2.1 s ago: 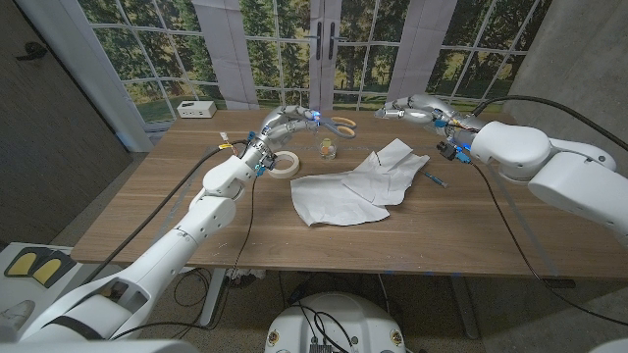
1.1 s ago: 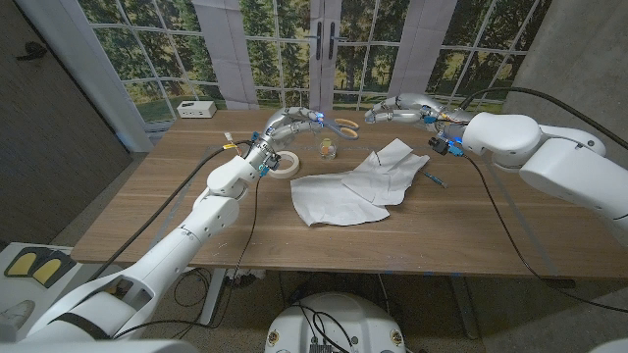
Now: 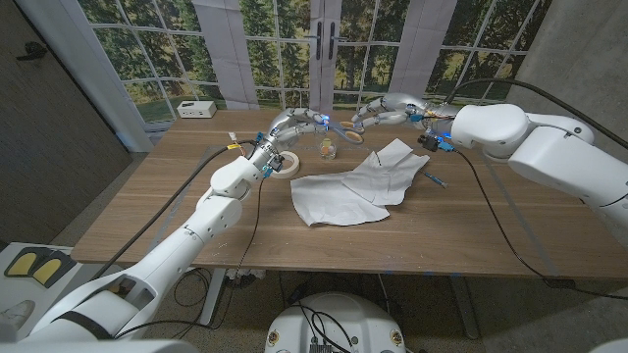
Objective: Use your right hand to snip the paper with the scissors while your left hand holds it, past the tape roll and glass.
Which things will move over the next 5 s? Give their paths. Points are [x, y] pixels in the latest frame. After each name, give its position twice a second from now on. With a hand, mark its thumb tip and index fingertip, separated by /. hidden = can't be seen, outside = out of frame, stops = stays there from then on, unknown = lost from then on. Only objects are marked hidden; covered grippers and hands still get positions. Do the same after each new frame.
right robot hand: [357, 126]/[353, 121] [356, 130]/[352, 123] [356, 132]/[353, 124] [357, 133]/[355, 124] [358, 135]/[356, 124] [356, 137]/[354, 126] [354, 139]/[351, 128] stops

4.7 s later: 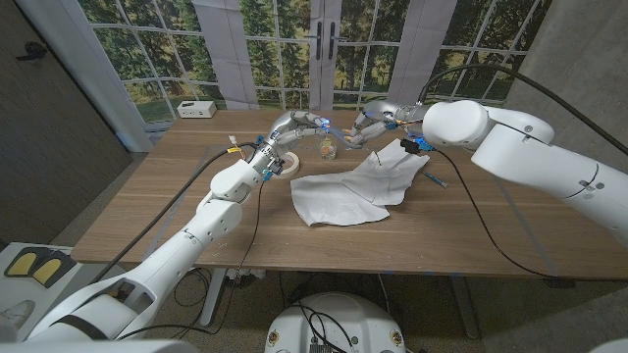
left robot hand: [325, 130]/[325, 123] [325, 130]/[325, 124] [325, 130]/[325, 123] [325, 130]/[325, 123] [326, 131]/[325, 124] [326, 132]/[325, 124] [327, 133]/[326, 126] [323, 131]/[324, 126] [322, 125]/[326, 114] [320, 122]/[326, 110] [316, 120]/[323, 110]

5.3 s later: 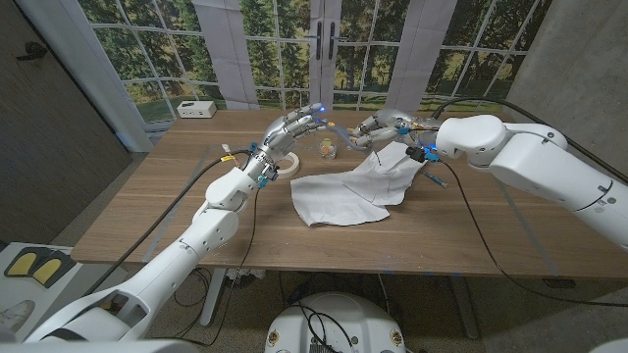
gray and orange scissors: [342, 132] [345, 130] [347, 125] [352, 118] [355, 113] [358, 110] [360, 107] [361, 106] [363, 105] stops
left robot hand: [312, 119]/[320, 106] [320, 121]/[317, 103] [321, 122]/[314, 102] [321, 120]/[315, 102] [323, 120]/[317, 101] [324, 120]/[318, 101] [325, 120]/[319, 102] [325, 121]/[319, 103] stops
right robot hand: [355, 142]/[351, 134] [357, 140]/[350, 136] [360, 135]/[349, 137] [363, 132]/[350, 133] [366, 130]/[350, 128] [366, 128]/[351, 126] [366, 126]/[352, 123] [367, 123]/[354, 120] [368, 121]/[355, 120] [370, 118]/[352, 125] [371, 115]/[350, 125]

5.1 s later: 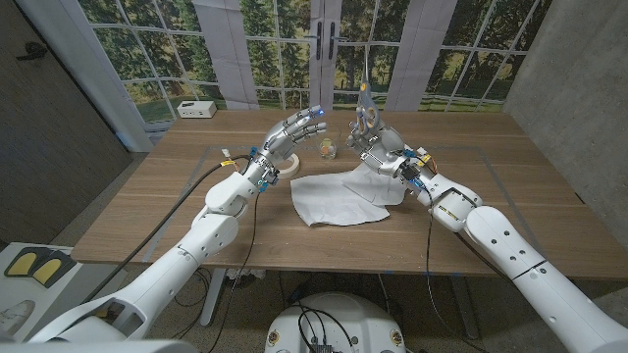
gray and orange scissors: [367, 101] [368, 99] [369, 98] [370, 99] [372, 111] [372, 112] [375, 111] [375, 110] [373, 110] stops
left robot hand: [325, 126]/[320, 108] [325, 126]/[320, 109] [326, 127]/[320, 110] [326, 128]/[320, 112] [325, 131]/[319, 114] [324, 131]/[318, 116] [324, 133]/[319, 117] [325, 135]/[320, 118] stops
right robot hand: [371, 115]/[350, 125] [373, 111]/[351, 122] [374, 108]/[353, 116] [373, 104]/[356, 102] [372, 102]/[356, 104] [373, 102]/[357, 107] [374, 102]/[350, 102] [373, 104]/[349, 103] [372, 105]/[346, 108] [370, 107]/[342, 114] [371, 109]/[343, 118]

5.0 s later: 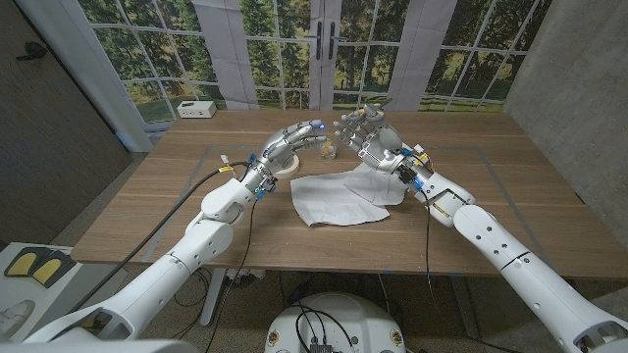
right robot hand: [371, 109]/[343, 118] [371, 112]/[344, 120] [372, 115]/[345, 122] [373, 117]/[345, 126] [375, 120]/[345, 128] [377, 121]/[343, 133] [379, 121]/[344, 134] [379, 120]/[347, 135] [381, 118]/[350, 136] stops

